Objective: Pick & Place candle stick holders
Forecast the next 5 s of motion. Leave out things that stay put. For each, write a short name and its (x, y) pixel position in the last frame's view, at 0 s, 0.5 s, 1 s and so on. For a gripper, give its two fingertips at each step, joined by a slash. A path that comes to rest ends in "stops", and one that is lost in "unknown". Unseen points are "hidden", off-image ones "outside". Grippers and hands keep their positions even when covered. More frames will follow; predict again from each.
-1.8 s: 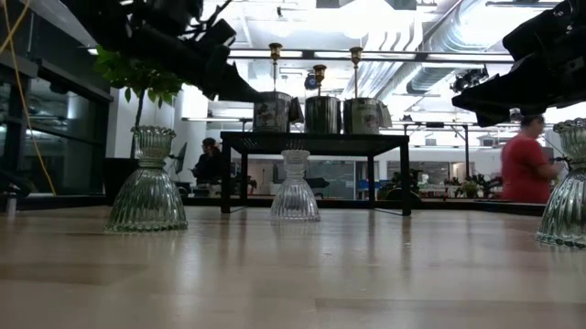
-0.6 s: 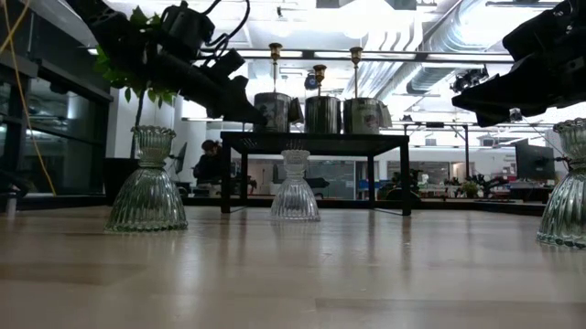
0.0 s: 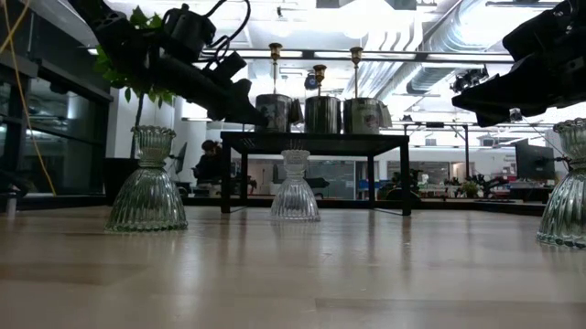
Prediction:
green ribbed glass candle holder: (149, 180) (149, 180) (149, 180) (149, 180) (149, 180) (149, 180) (149, 180) (150, 179) (176, 154) (219, 113) (254, 97)
robot's left gripper: (266, 123)/(266, 123) (255, 115)/(255, 115) (207, 128)/(207, 128) (168, 130)/(165, 132) (123, 148)/(109, 147) (133, 168)/(111, 171) (169, 170)/(151, 172) (177, 171)/(165, 171) (186, 157)/(181, 157) (225, 103)/(232, 101) (263, 89)/(274, 88)

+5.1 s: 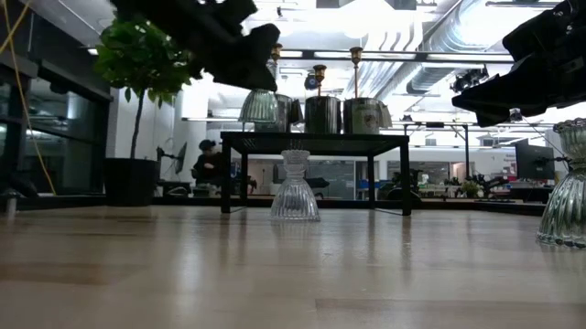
green ribbed glass candle holder: (261, 94) (256, 103) (253, 110) stops
robot's left gripper: (265, 88)/(275, 88) (258, 102)/(267, 102) (254, 106)/(264, 105) (252, 109)/(262, 108) (252, 109)/(262, 108) (253, 109)/(263, 108) (253, 108)/(263, 107) (252, 108)/(264, 106) (251, 105)/(267, 105) (250, 100)/(272, 100) (253, 86)/(274, 88)

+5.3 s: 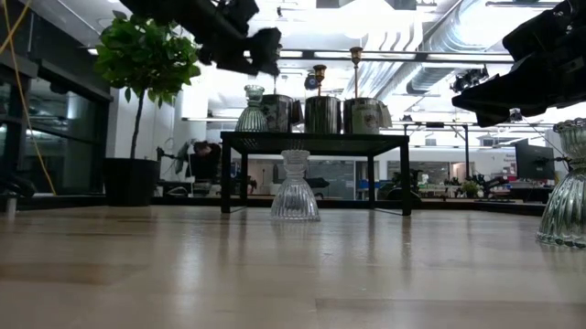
clear ribbed glass candle holder: (295, 186) (295, 186) (295, 186) (295, 186) (295, 186) (295, 186) (297, 186) (310, 169) (317, 116) (315, 91) (309, 102)
robot's left gripper: (257, 73)/(277, 74) (253, 39)/(268, 34) (234, 94)/(241, 91) (270, 155)/(282, 158) (284, 175)/(307, 178) (300, 182)/(325, 185) (305, 184)/(318, 185) (314, 172)/(324, 172) (325, 107)/(336, 105) (316, 80)/(328, 79) (306, 99)/(318, 98)

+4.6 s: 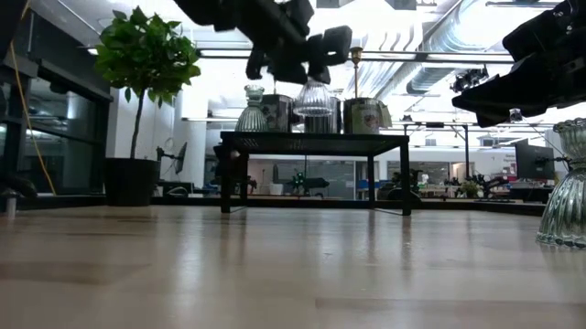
clear ribbed glass candle holder: (314, 89) (308, 105) (307, 110) stops
robot's left gripper: (314, 83)/(326, 82) (305, 100)/(317, 99) (305, 104)/(317, 103) (304, 105)/(319, 104) (299, 103)/(316, 103) (301, 98)/(317, 99) (300, 99)/(316, 100) (301, 99)/(317, 100) (301, 99)/(317, 100) (301, 99)/(318, 100) (297, 98)/(322, 100)

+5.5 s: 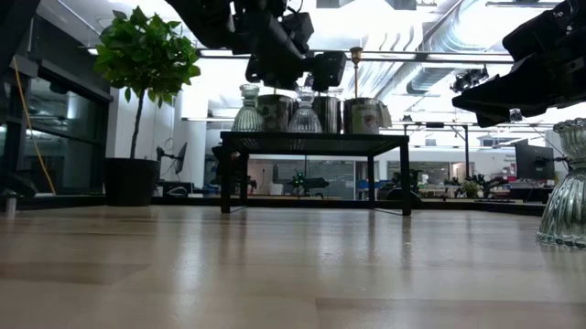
robot's left gripper: (297, 88)/(324, 91) (298, 83)/(325, 86) (299, 65)/(326, 69) (303, 35)/(327, 39) (295, 73)/(296, 73) (309, 113)/(309, 113) (317, 126)/(317, 126) (310, 126)/(310, 126) (305, 126)/(305, 126) (303, 127)/(303, 127) (312, 119)/(312, 119)

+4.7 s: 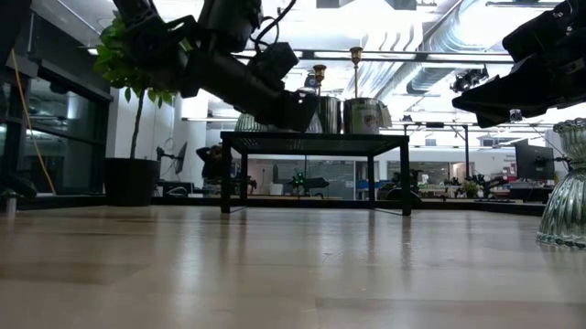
robot's left gripper: (306, 124)/(306, 124) (307, 107)/(307, 107) (268, 86)/(268, 86) (218, 84)/(218, 84) (200, 73)/(200, 73) (179, 78)/(179, 78) (157, 96)/(157, 96) (147, 86)/(147, 86) stops

